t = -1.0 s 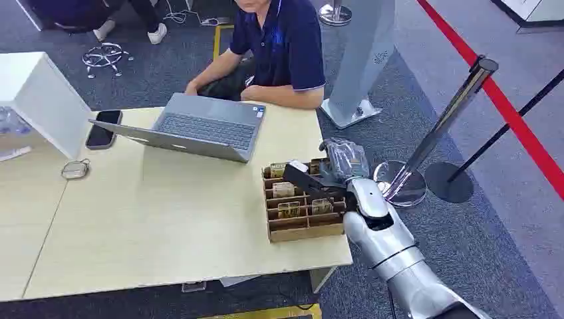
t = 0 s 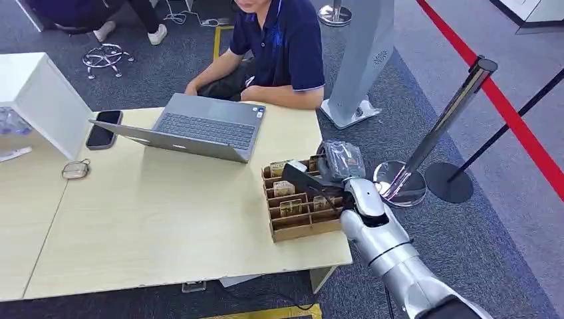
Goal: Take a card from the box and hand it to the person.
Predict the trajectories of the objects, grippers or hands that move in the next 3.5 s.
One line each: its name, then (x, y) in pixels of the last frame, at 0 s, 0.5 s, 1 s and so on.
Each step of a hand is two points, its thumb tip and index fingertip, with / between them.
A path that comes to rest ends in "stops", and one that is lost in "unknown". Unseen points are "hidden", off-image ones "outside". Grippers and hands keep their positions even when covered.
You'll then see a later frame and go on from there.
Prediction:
wooden compartment box: (306, 197) (274, 187) stops
small yellowish card: (319, 164) (298, 161) (292, 160) (293, 138) (293, 115) (294, 93) (285, 107) hidden
five-fingered robot hand: (321, 168)/(319, 154) (299, 166)/(300, 152) (293, 164)/(293, 150) (293, 142)/(293, 126) (294, 119)/(294, 103) (295, 97)/(295, 79) (287, 103)/(292, 87) (292, 122)/(297, 85)
human hand on the right: (243, 93)/(242, 101) (243, 93)/(242, 101) (243, 93)/(242, 101) (242, 85)/(241, 93) (241, 78)/(239, 85) (241, 70)/(238, 77) outside (285, 121)/(290, 129)

